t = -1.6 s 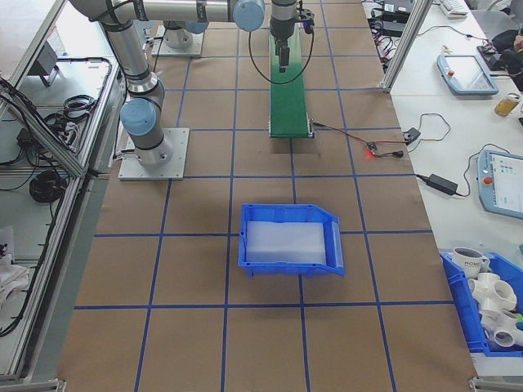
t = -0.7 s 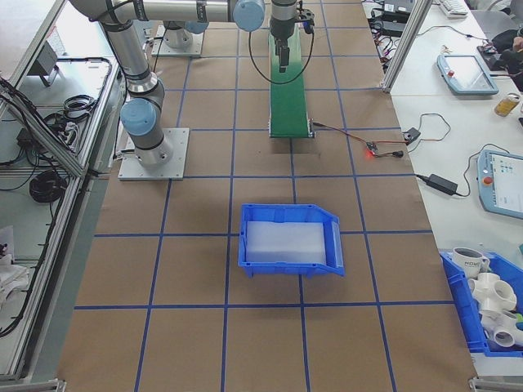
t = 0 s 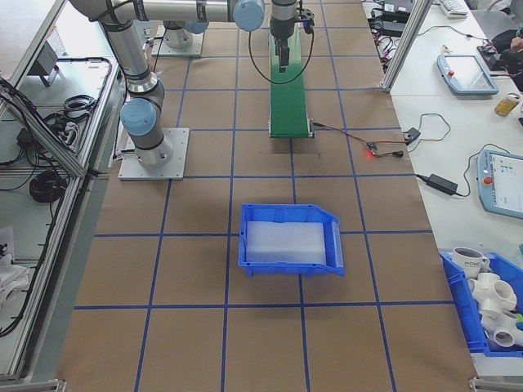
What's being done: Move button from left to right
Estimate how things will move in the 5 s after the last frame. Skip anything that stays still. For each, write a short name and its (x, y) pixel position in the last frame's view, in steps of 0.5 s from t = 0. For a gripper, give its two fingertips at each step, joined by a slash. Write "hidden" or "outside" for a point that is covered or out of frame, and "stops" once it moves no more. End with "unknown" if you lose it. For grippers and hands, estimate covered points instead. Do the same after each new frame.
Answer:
robot's left gripper: outside outside outside outside outside (283, 2)/(283, 2) (287, 17)/(287, 17) (283, 23)/(283, 23) (282, 27)/(282, 27) (281, 33)/(281, 33) (284, 29)/(284, 29)

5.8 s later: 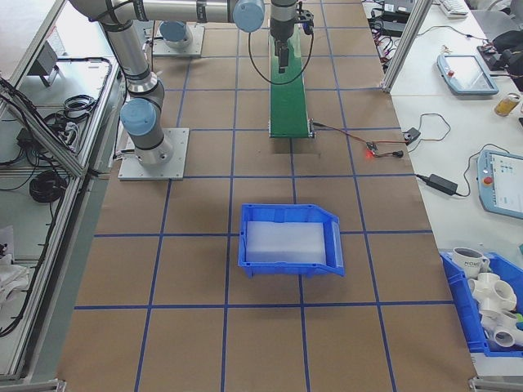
green push button: hidden hidden hidden hidden hidden (289, 47) (290, 52) (290, 61) (291, 70) (291, 78) (291, 85)
robot's left gripper: (292, 25)/(292, 25) (294, 29)/(294, 29) (295, 26)/(294, 31) (296, 24)/(294, 32) (296, 26)/(295, 35) (298, 25)/(298, 35) (301, 16)/(301, 26) outside/(294, 4) outside stops
robot's right gripper: (279, 57)/(282, 74) (279, 57)/(282, 74) (279, 57)/(282, 74) (279, 57)/(282, 74) (279, 57)/(282, 74) (279, 57)/(282, 74) (279, 57)/(282, 74) (280, 59)/(284, 76) (288, 71)/(291, 87) (293, 86)/(297, 102) (294, 88)/(297, 104)

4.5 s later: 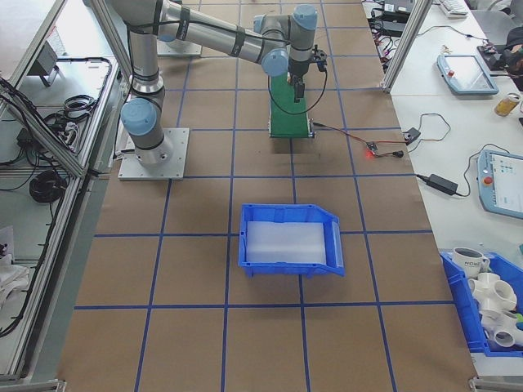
green push button: (291, 78) (291, 85) (292, 91) (292, 99) (293, 109) (298, 125) (303, 142) (302, 170) (293, 212) (290, 234) (290, 243)
robot's right gripper: (294, 86)/(297, 102) (294, 88)/(297, 104) (300, 81)/(300, 98) (297, 91)/(297, 104) (293, 105)/(293, 105) (300, 106)/(300, 106) (307, 127)/(307, 127) (301, 174)/(301, 174) (291, 219)/(291, 219) (288, 242)/(295, 244) (279, 239)/(306, 245)

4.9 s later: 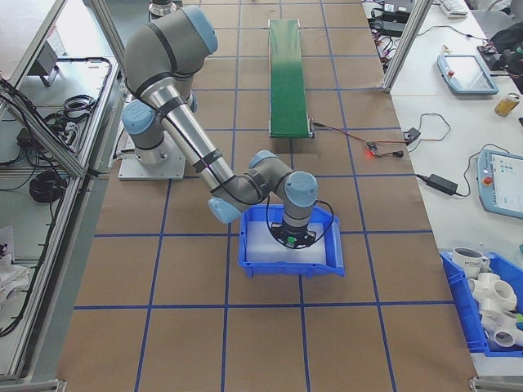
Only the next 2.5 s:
robot's right gripper: (279, 240)/(306, 247) (281, 234)/(308, 240) (277, 186)/(305, 196) (279, 125)/(302, 137) (282, 71)/(297, 87) (276, 46)/(282, 62)

